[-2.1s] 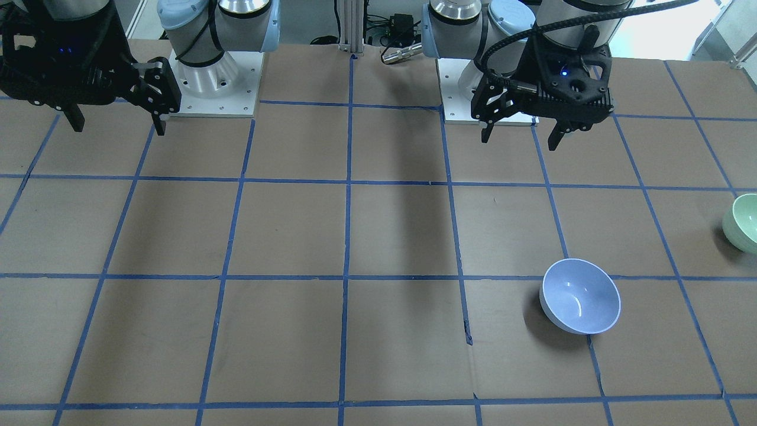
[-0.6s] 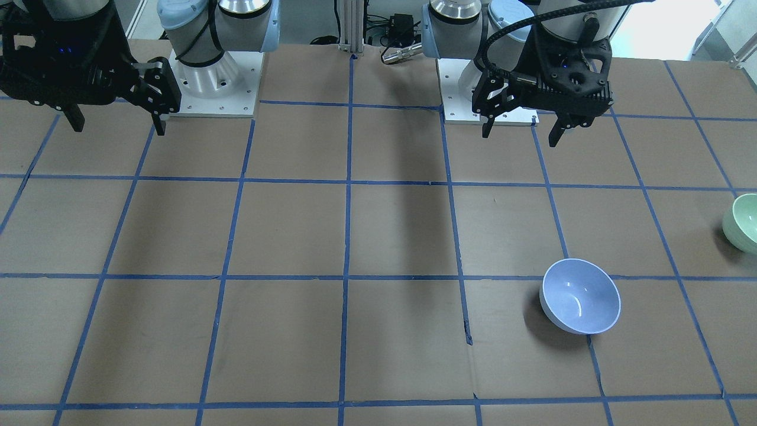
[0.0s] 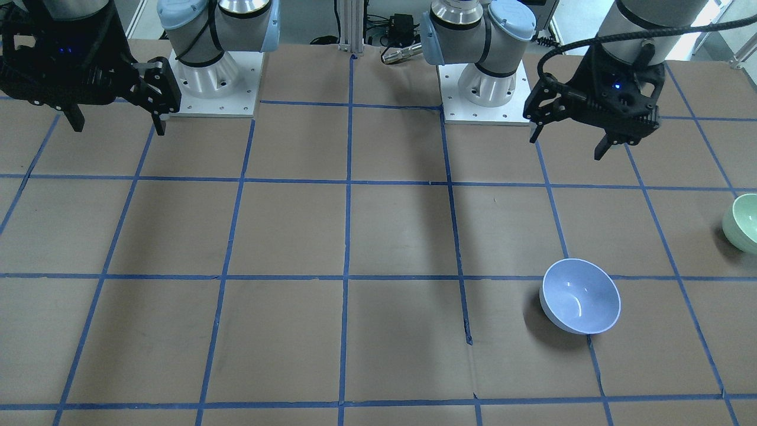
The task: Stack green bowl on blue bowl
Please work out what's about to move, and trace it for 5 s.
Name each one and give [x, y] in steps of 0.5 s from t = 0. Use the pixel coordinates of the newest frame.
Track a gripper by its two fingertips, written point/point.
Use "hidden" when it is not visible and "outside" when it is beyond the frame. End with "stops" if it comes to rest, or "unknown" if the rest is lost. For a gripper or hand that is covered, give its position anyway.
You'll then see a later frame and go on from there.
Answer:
robot's left gripper: [593, 156]/[534, 140] [656, 167]/[604, 147] [700, 172]/[657, 146] [750, 176]/[709, 149] outside/[744, 162] outside/[747, 173] [754, 209]/[734, 179] [750, 213]/[730, 183] [744, 213]/[728, 190] [741, 208]/[733, 195] [742, 206]/[734, 195]

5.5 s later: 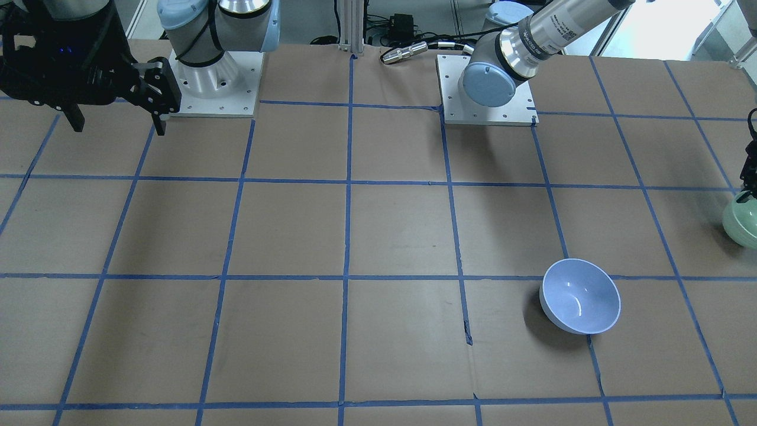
green bowl: [756, 220] [756, 220] [756, 222] [756, 229] [724, 241] [670, 255] [620, 273] [603, 281] [594, 286] [586, 292] [583, 293]
robot's left gripper: [738, 202]/[737, 200] [739, 202]/[738, 200] [741, 201]/[740, 200] [748, 205]/[747, 204] [732, 215]/[731, 213] [660, 223]/[659, 221] [597, 241]/[596, 239] [589, 253]/[589, 251] [587, 257]/[587, 255] [587, 259]/[585, 251] [595, 263]/[580, 229]

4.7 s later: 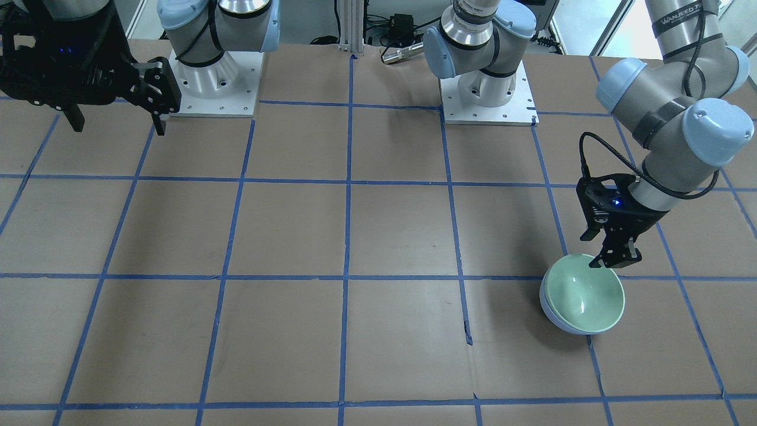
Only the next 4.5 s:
robot's left gripper: [590, 262]/[584, 245] [590, 259]/[573, 224] [567, 235]/[542, 200] [552, 217]/[515, 183] [544, 190]/[493, 163] [545, 162]/[489, 148] [539, 148]/[483, 141] [541, 142]/[485, 135] stops

